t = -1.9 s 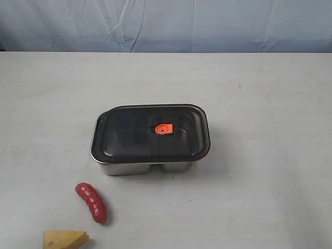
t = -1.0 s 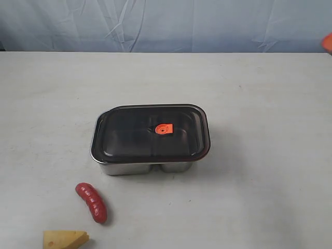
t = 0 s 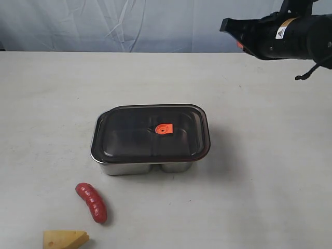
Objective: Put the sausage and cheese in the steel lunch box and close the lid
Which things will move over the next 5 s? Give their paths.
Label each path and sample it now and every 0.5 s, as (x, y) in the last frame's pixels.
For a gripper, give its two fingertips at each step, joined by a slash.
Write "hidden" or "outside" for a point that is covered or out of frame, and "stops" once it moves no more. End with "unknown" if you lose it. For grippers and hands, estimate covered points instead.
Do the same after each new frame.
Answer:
dark translucent lid with orange valve: (151, 133) (151, 133) (151, 133) (157, 118) (185, 96) (219, 73) (252, 50) (273, 92) (259, 152) (232, 179) (236, 181)
robot's right gripper: (242, 42)/(243, 43) (211, 90)/(227, 92) (198, 110)/(211, 114) (200, 127)/(213, 132) (192, 122)/(202, 127) (196, 89)/(198, 90) (280, 30)/(283, 28) (279, 78)/(281, 76) (248, 175)/(248, 174) (208, 206)/(209, 202) (208, 228)/(216, 202)

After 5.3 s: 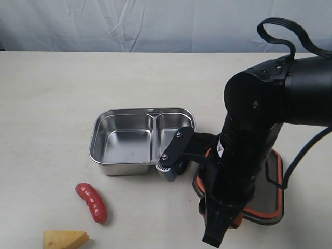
dark translucent lid with orange valve: (239, 182) (243, 166) (241, 171) stops
robot's left gripper: outside outside outside outside outside outside outside (82, 108)/(82, 108) outside outside (64, 166)/(63, 170)
robot's right gripper: (211, 232)/(218, 205) (211, 226)/(223, 188) (220, 248)/(230, 210) (232, 188)/(233, 187) (199, 177)/(199, 177) (203, 196)/(203, 196) (197, 183)/(197, 182) (268, 102)/(269, 102) (278, 102)/(279, 101) (280, 105)/(281, 105) (281, 108)/(281, 107)

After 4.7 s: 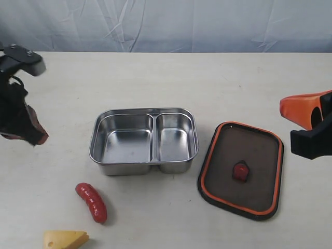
red sausage: (92, 202) (92, 202) (92, 202) (93, 203) (103, 208) (115, 139) (124, 129) (128, 133) stops
yellow cheese wedge: (64, 240) (64, 240) (64, 240) (64, 240) (64, 240) (64, 240) (64, 240) (64, 240) (64, 240) (66, 240) (83, 209)
robot's left gripper: (44, 136)/(44, 136) (70, 174)/(60, 197) (92, 178)/(77, 204) (98, 189)/(84, 214) (107, 203)/(94, 220) (131, 114)/(126, 133) (120, 106)/(123, 139) (82, 147)/(87, 183) (61, 208)/(68, 244) (64, 221)/outside (65, 226)/outside
robot's right gripper: (281, 107)/(281, 106) (281, 108)/(281, 108) (281, 108)/(281, 108) (281, 109)/(281, 109) (282, 110)/(282, 110) (282, 110)/(282, 110) (282, 109)/(283, 109) (283, 112)/(284, 112) stops

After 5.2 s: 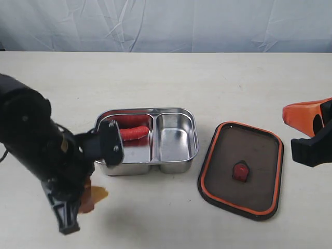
dark translucent lid with orange valve: (241, 171) (241, 171) (241, 171) (241, 171) (241, 171) (241, 171) (240, 160) (239, 133) (233, 108) (207, 98) (190, 90)
yellow cheese wedge: (90, 196) (147, 102) (168, 107) (179, 148) stops
robot's left gripper: (86, 188)/(88, 213) (147, 100)/(157, 119) (164, 104)/(175, 119) (163, 103)/(179, 124) (153, 91)/(153, 91) (117, 78)/(117, 78) (117, 81)/(117, 81) (142, 87)/(162, 94) (169, 81)/(188, 85) (178, 85)/(198, 91) (179, 88)/(184, 90)
robot's right gripper: (284, 114)/(284, 114) (286, 105)/(286, 105) (306, 98)/(307, 98) (323, 106)/(324, 105) (308, 144)/(309, 144) (281, 141)/(302, 145) (272, 166)/(291, 169) (291, 141)/(298, 141) (267, 100)/(274, 101) (245, 94)/(251, 95) (231, 91)/(236, 92)

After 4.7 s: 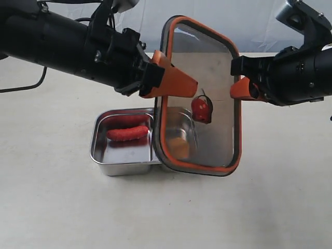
dark translucent lid with orange valve: (198, 96) (184, 86) (169, 95) (153, 104) (141, 111) (136, 106) (136, 118) (139, 125) (140, 132) stops
robot's left gripper: (180, 86)/(196, 91) (171, 86)/(176, 89) (137, 78)/(141, 84) (124, 77)/(127, 85) (137, 113)/(138, 120) (138, 100)/(139, 108) (137, 114)/(138, 121) (140, 123)/(142, 130) (139, 131)/(144, 154) (135, 130)/(140, 156) (130, 131)/(136, 158)
robot's right gripper: (234, 92)/(240, 93) (228, 92)/(242, 94) (251, 47)/(280, 47) (263, 58)/(293, 56) (264, 66)/(294, 64) (264, 68)/(294, 65) (265, 73)/(295, 70) (266, 73)/(296, 69) (266, 73)/(296, 70) (266, 74)/(296, 71) (251, 105)/(278, 110)

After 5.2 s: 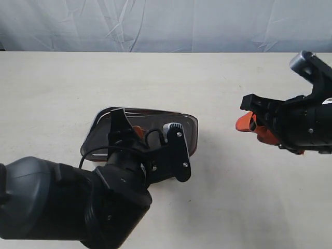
robot's left gripper: (132, 133)/(138, 160) (133, 134)/(138, 161) (132, 134)/(137, 161) (126, 133)/(132, 160) (108, 121)/(117, 150) (96, 108)/(106, 138) (62, 97)/(62, 97) (61, 111)/(62, 111) (65, 108)/(66, 108) stops
robot's right gripper: (237, 123)/(261, 135) (207, 125)/(225, 140) (187, 141)/(203, 155) (193, 152)/(197, 155) (196, 151)/(199, 154) (194, 152)/(197, 154) (214, 94)/(217, 95) (188, 82)/(191, 84) (177, 95)/(179, 96) (175, 101)/(175, 101) (172, 106)/(172, 106)

